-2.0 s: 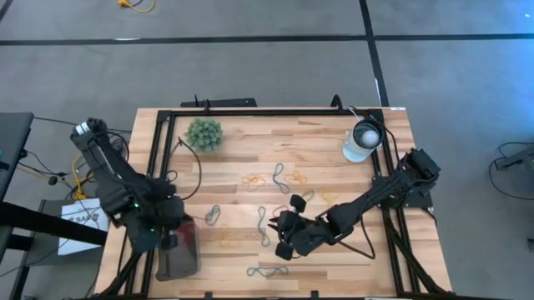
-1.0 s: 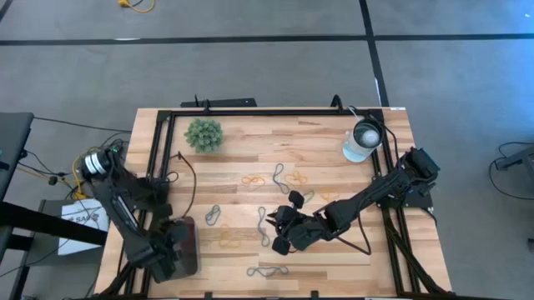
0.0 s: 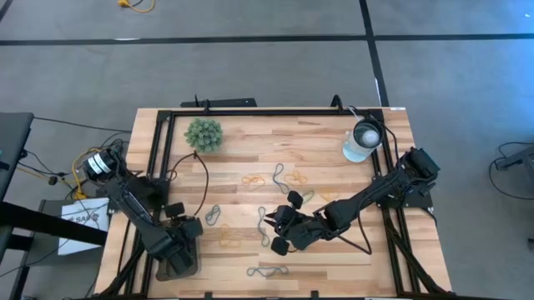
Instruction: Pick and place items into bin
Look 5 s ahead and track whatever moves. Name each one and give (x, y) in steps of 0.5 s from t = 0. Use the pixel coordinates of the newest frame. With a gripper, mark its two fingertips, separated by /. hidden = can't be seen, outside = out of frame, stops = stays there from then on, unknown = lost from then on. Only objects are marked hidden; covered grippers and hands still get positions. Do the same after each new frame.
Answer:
robot's left gripper: (188, 223)/(190, 230) (194, 216)/(196, 223) (206, 195)/(208, 203) (193, 170)/(197, 177) (212, 191)/(215, 198) stops
robot's right gripper: (265, 220)/(266, 217) (264, 220)/(266, 216) (282, 209)/(283, 205) (293, 212)/(294, 209) (277, 232)/(278, 229) (279, 221)/(280, 218) stops

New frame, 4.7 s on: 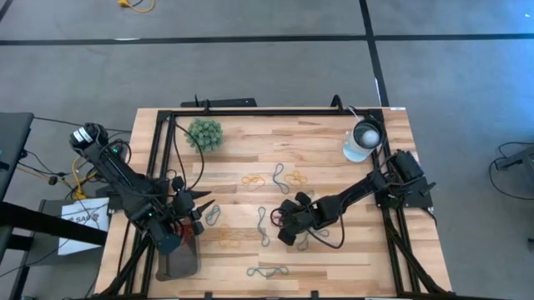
red rubber band: (281, 217) hidden hidden hidden hidden (243, 216) (242, 218) (242, 215) (217, 210) hidden hidden
robot's left gripper: (212, 193)/(215, 200) (213, 193)/(216, 200) (214, 197)/(217, 204) (237, 206)/(240, 213) (243, 207)/(245, 214) (244, 206)/(246, 213) (244, 207)/(245, 211) (242, 208)/(242, 208) (219, 203)/(219, 203) (182, 222)/(182, 222) (160, 229)/(160, 229)
robot's right gripper: (282, 219)/(283, 216) (281, 217)/(281, 217) (267, 220)/(267, 220) (250, 218)/(250, 218) (248, 213)/(248, 213) (242, 217)/(242, 217) (243, 215)/(243, 215) (245, 216)/(246, 213) (266, 234)/(266, 231) (269, 242)/(269, 239) (269, 242)/(269, 239)

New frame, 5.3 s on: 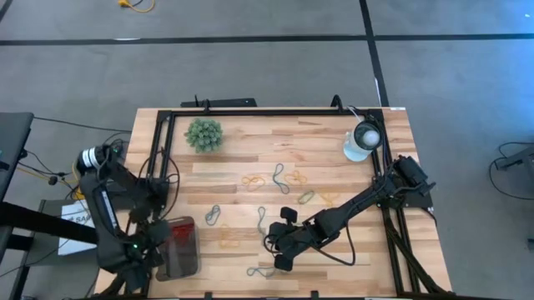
robot's left gripper: (163, 228)/(163, 228) (170, 228)/(171, 230) (179, 224)/(181, 230) (197, 215)/(199, 220) (194, 171)/(196, 177) (207, 181)/(209, 186) (229, 196)/(231, 201) (244, 177)/(247, 181) (250, 169)/(252, 173) (250, 176)/(253, 179) (251, 178)/(253, 181)
robot's right gripper: (268, 242)/(269, 239) (267, 239)/(268, 236) (268, 239)/(268, 236) (278, 229)/(279, 226) (307, 199)/(308, 196) (308, 210)/(309, 207) (301, 193)/(302, 191) (299, 195)/(300, 192) (312, 188)/(313, 186) (311, 191)/(313, 189) (311, 197)/(313, 194)

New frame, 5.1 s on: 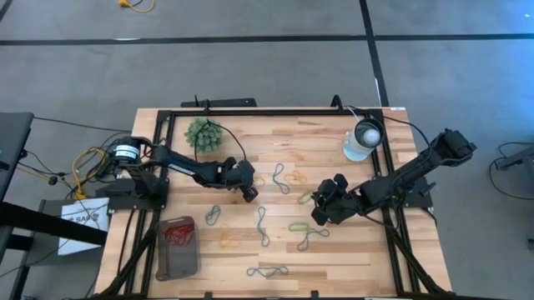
yellow rubber band: (254, 182) (236, 184) hidden hidden hidden (186, 249) (185, 251) (186, 253) (186, 252) (186, 251) hidden
robot's left gripper: (250, 178)/(252, 181) (244, 187)/(244, 187) (196, 233)/(196, 233) (178, 254)/(178, 254) (182, 248)/(182, 248) (184, 248)/(184, 248) (183, 256)/(183, 256) (184, 256)/(184, 256) (183, 252)/(184, 257) (180, 254)/(182, 261) (216, 236)/(216, 241)

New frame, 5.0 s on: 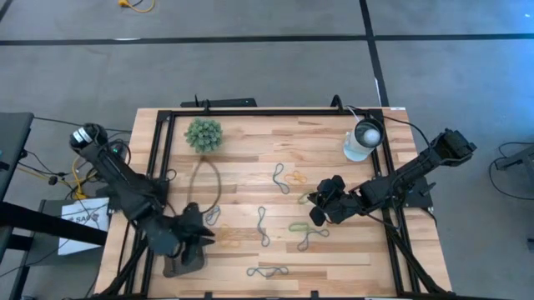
yellow rubber band: (228, 238) (228, 238) (228, 238) (228, 238) hidden hidden hidden hidden (185, 255) (188, 253) (192, 252)
robot's left gripper: (216, 236)/(216, 241) (231, 236)/(231, 242) (233, 238)/(233, 243) (237, 235)/(237, 240) (238, 235)/(238, 239) (234, 240)/(234, 240) (198, 217)/(198, 217) (174, 236)/(174, 236) (185, 238)/(185, 238) (197, 241)/(197, 241) (198, 239)/(198, 242)

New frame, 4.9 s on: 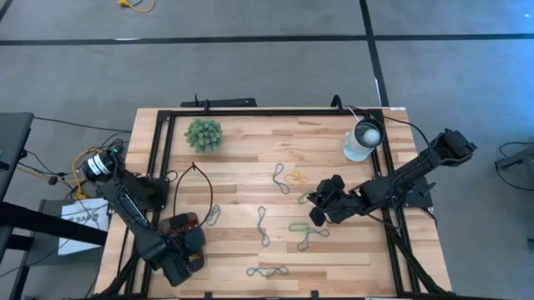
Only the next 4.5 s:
yellow rubber band: (295, 178) (295, 178) (295, 178) (295, 178) (295, 178) (295, 178) (295, 178) (295, 178) (295, 176) (272, 179)
robot's left gripper: (198, 240)/(198, 242) (203, 233)/(204, 237) (219, 214)/(219, 215) (257, 176)/(257, 176) (297, 181)/(297, 182) (296, 174)/(297, 180) (289, 172)/(291, 178) (287, 171)/(289, 177) (289, 176)/(289, 177) (274, 173)/(274, 173)
robot's right gripper: (307, 198)/(309, 196) (307, 198)/(309, 196) (307, 198)/(309, 195) (307, 197)/(309, 195) (319, 200)/(321, 197) (325, 199)/(327, 197) (322, 194)/(324, 192) (316, 192)/(318, 190) (317, 192)/(319, 190) (317, 197)/(318, 195)

